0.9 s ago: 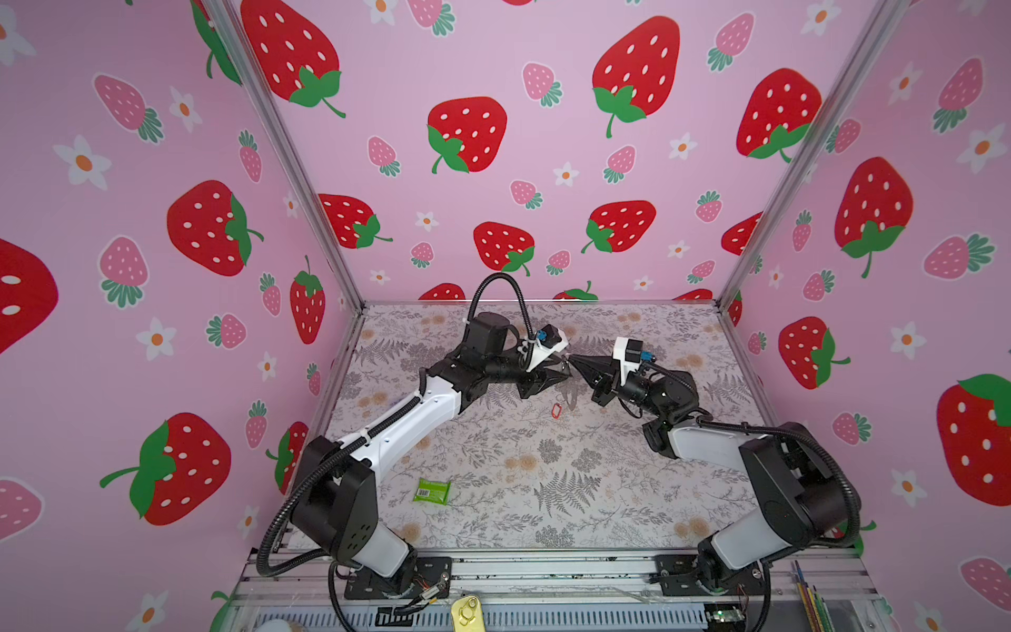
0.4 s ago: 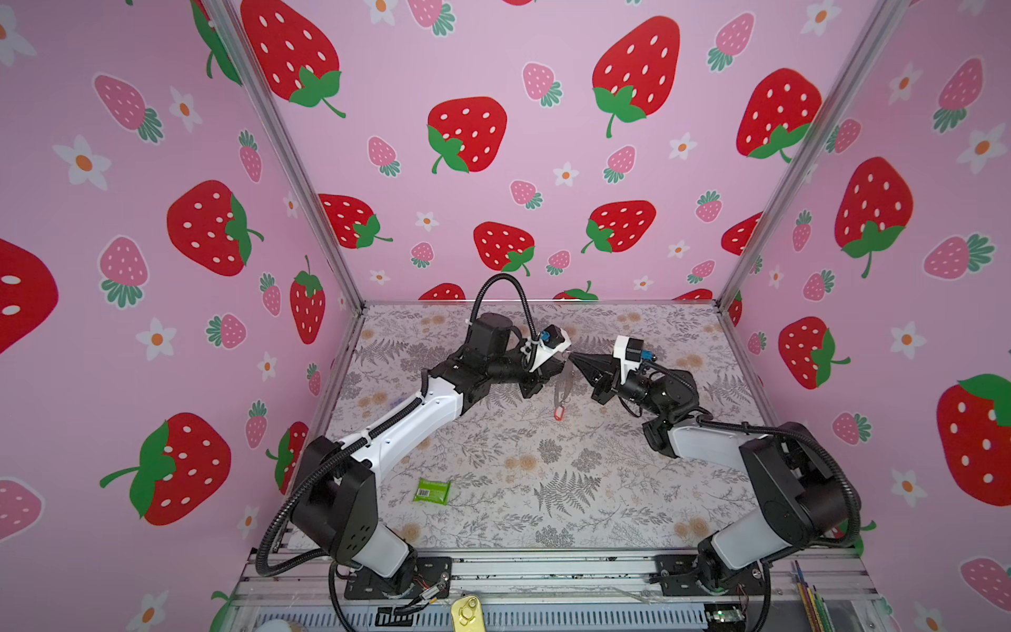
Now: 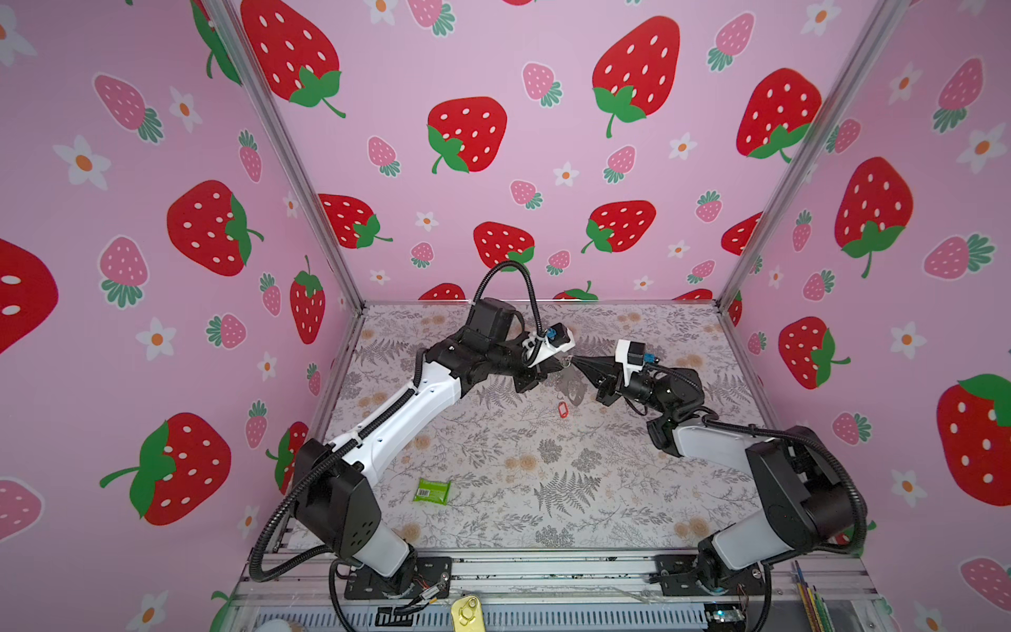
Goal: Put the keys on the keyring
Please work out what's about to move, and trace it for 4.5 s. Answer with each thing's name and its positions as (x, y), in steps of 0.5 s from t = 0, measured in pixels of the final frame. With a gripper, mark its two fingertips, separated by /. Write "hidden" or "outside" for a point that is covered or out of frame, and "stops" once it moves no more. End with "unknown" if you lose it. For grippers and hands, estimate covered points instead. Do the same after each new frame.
large flat metal keyring: (570, 384) (561, 392) (561, 386) (575, 395) (575, 397) (576, 398) (582, 397) (571, 404) (556, 411) (556, 411)
key with red tag: (562, 408) (562, 411) (554, 409) (557, 426) (559, 429) (572, 423) (603, 409) (607, 403) (592, 405) (592, 406)
robot's left gripper: (562, 366)/(562, 366) (557, 371)/(557, 372) (559, 369)/(560, 369) (566, 372)/(566, 373) (574, 371)/(574, 371) (571, 369)/(571, 369) (603, 362)/(603, 362) (541, 412)/(541, 412) (489, 396)/(510, 422) (417, 396)/(451, 400)
robot's right gripper: (574, 357)/(574, 357) (571, 366)/(571, 366) (574, 363)/(574, 363) (584, 369)/(584, 369) (583, 370)/(583, 370) (596, 365)/(602, 356) (649, 338)/(663, 333) (640, 362)/(653, 357) (641, 373)/(658, 367) (650, 397)/(687, 392)

